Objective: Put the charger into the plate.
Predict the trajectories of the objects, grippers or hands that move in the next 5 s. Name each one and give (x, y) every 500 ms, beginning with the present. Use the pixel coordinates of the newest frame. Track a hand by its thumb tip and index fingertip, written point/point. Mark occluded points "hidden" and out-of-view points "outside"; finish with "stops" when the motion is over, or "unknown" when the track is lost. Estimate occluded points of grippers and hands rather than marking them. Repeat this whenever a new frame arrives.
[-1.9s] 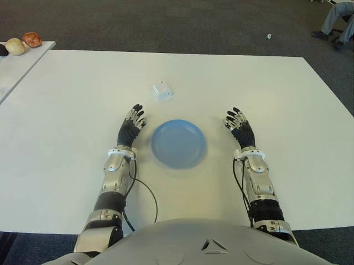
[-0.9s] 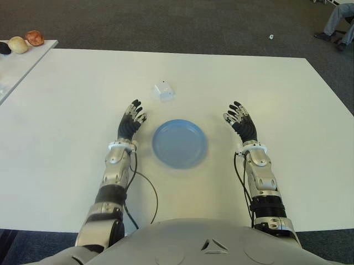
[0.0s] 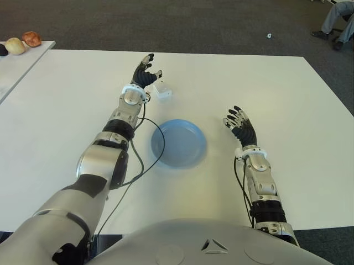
left robot hand: (160, 72)/(152, 55) (164, 78)/(161, 58) (168, 88)/(172, 64) (167, 95)/(175, 71) (164, 100)/(173, 78) (161, 105)/(171, 84) (165, 105)/(171, 83) (167, 105)/(170, 84) (167, 107)/(166, 87) (167, 109)/(165, 90) (169, 108)/(164, 91)
right robot hand: (224, 119)/(235, 107) (224, 120)/(235, 107) (225, 122)/(236, 108) (227, 124)/(236, 110) (228, 126)/(237, 111) (230, 128)/(237, 113) (230, 130)/(238, 115) (231, 132)/(239, 116) (232, 133)/(240, 118) (234, 134)/(242, 118) (236, 135)/(244, 118)

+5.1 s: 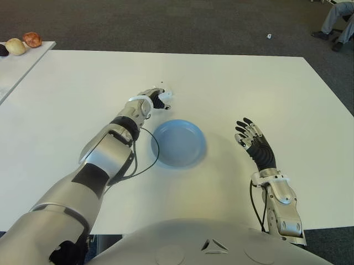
white charger: (163, 91) (163, 91) (160, 93) (156, 97) (153, 102) (149, 107) stops
left robot hand: (169, 108)/(164, 91) (170, 107)/(163, 92) (163, 109)/(160, 93) (156, 112)/(156, 97) (147, 117)/(151, 103) (139, 122)/(146, 108) (134, 125)/(144, 110) (131, 127)/(144, 112) (131, 128)/(146, 113) (152, 108)/(156, 90) (165, 97)/(162, 78)

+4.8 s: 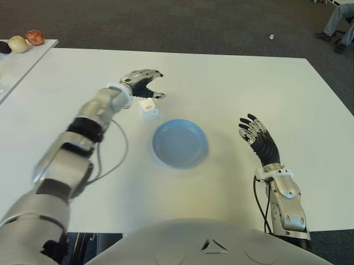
left robot hand: (164, 96)/(163, 76) (166, 98)/(162, 81) (166, 100)/(161, 86) (164, 103)/(159, 89) (162, 106)/(158, 92) (160, 106)/(157, 91) (157, 104)/(155, 89) (155, 103)/(154, 86) (154, 107)/(151, 92) (154, 112)/(149, 98) (154, 113)/(149, 98)

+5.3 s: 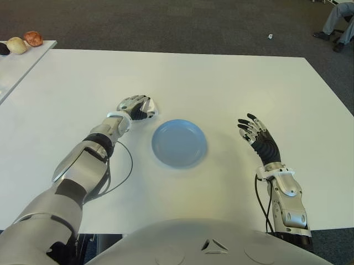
left robot hand: (154, 114)/(149, 98) (153, 115)/(148, 99) (152, 117)/(148, 100) (152, 119)/(148, 101) (151, 120)/(150, 102) (150, 121)/(149, 102) (150, 120)/(147, 102) (150, 120)/(145, 103) (150, 119)/(143, 102) stops

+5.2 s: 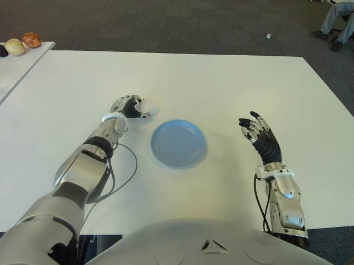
white charger: (146, 108) (145, 103) (150, 92) (160, 81) (167, 91) (173, 99) (174, 108) (172, 119) (166, 131) (160, 144) (164, 146)
left robot hand: (149, 116)/(141, 101) (149, 112)/(140, 96) (154, 103)/(145, 83) (161, 95)/(155, 70) (166, 105)/(166, 77) (170, 115)/(173, 85) (171, 123)/(175, 94) (169, 132)/(176, 102) (164, 140)/(177, 110) (160, 149)/(178, 119) (161, 146)/(177, 115)
right robot hand: (242, 128)/(251, 112) (242, 128)/(250, 112) (242, 127)/(250, 111) (241, 127)/(250, 111) (237, 128)/(245, 113) (230, 127)/(238, 115) stops

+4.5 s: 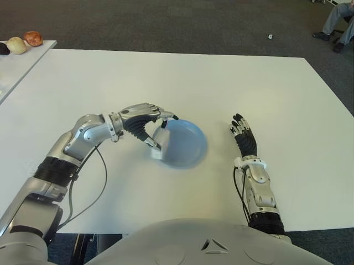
white charger: (160, 144) (164, 146) (167, 149) stops
blue plate: (179, 144) (175, 145) (172, 146) stops
left robot hand: (160, 149)/(178, 119) (161, 146)/(177, 115) (163, 143)/(177, 111) (163, 139)/(176, 107) (170, 119)/(180, 86) (155, 71)/(147, 40) (136, 77)/(120, 55) (136, 96)/(121, 80) (137, 111)/(125, 96) (139, 125)/(129, 112) (138, 126)/(129, 112)
right robot hand: (230, 125)/(237, 114) (229, 126)/(236, 114) (229, 126)/(236, 114) (228, 126)/(235, 114) (228, 126)/(234, 114) (226, 128)/(234, 113) (223, 129)/(232, 113) stops

